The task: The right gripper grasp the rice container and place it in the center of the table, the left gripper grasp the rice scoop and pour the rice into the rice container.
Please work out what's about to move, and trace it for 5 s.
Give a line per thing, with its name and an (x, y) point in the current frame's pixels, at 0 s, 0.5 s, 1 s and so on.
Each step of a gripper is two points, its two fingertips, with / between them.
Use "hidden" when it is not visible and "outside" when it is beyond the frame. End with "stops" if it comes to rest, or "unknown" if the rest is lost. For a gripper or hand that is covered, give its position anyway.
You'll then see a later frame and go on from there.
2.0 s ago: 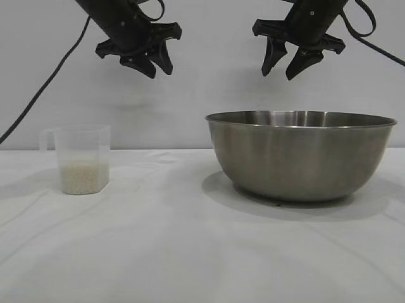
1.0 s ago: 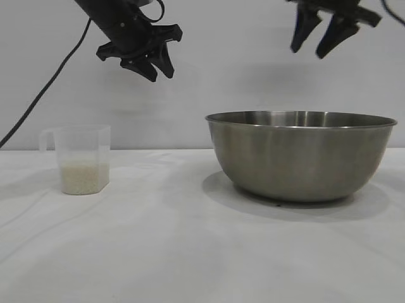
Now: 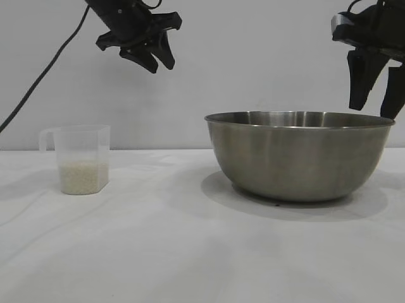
stainless steel bowl: (301, 156) (301, 156) (294, 157) (257, 160) (242, 163) stops
left gripper: (154, 73)/(171, 69) (155, 74)/(172, 70) (155, 74)/(172, 70) (155, 73)/(172, 69) (155, 68)/(172, 64) (156, 68)/(172, 64) (153, 53)/(170, 49) (149, 47)/(166, 43) stops
right gripper: (355, 109)/(386, 119) (350, 119)/(380, 125) (359, 134)/(368, 136) (326, 137)/(334, 139) (309, 136)/(320, 138) (295, 88)/(338, 98) (342, 65)/(378, 67) (396, 26)/(404, 28) outside outside outside

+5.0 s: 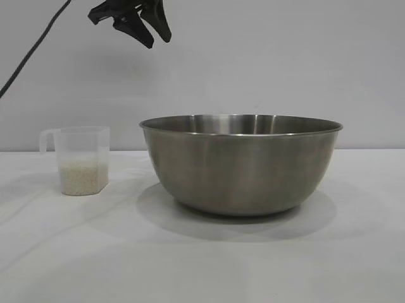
clear plastic measuring cup: (79, 159) (79, 159) (79, 159) (79, 159) (79, 159) (79, 159) (79, 159) (79, 159) (84, 156) (95, 149) (125, 121)
left gripper: (151, 48)/(168, 42) (144, 39)/(162, 34) (131, 21)/(150, 17) (80, 29)/(99, 22) (46, 80)/(54, 51) (17, 115)/(19, 90) (31, 148)/(35, 135) (32, 168)/(36, 155) (55, 156)/(59, 144) (79, 144)/(83, 132) (110, 119)/(113, 108)

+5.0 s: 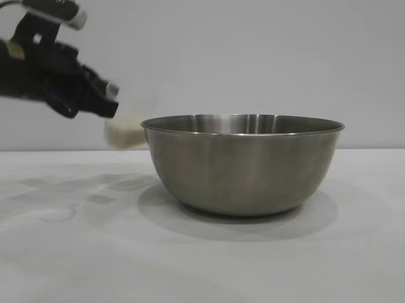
clear plastic measuring cup: (130, 117) (171, 62) (221, 73) (218, 73) (196, 62) (108, 92) (81, 143) (80, 159) stops
left gripper: (113, 116)/(116, 105) (167, 27)/(171, 21) (244, 39)/(248, 33) (244, 39)/(248, 34) (196, 29)/(200, 22) (101, 75)/(105, 64) (76, 129)/(81, 116) (53, 165)/(59, 151) (34, 94)/(42, 69) outside outside

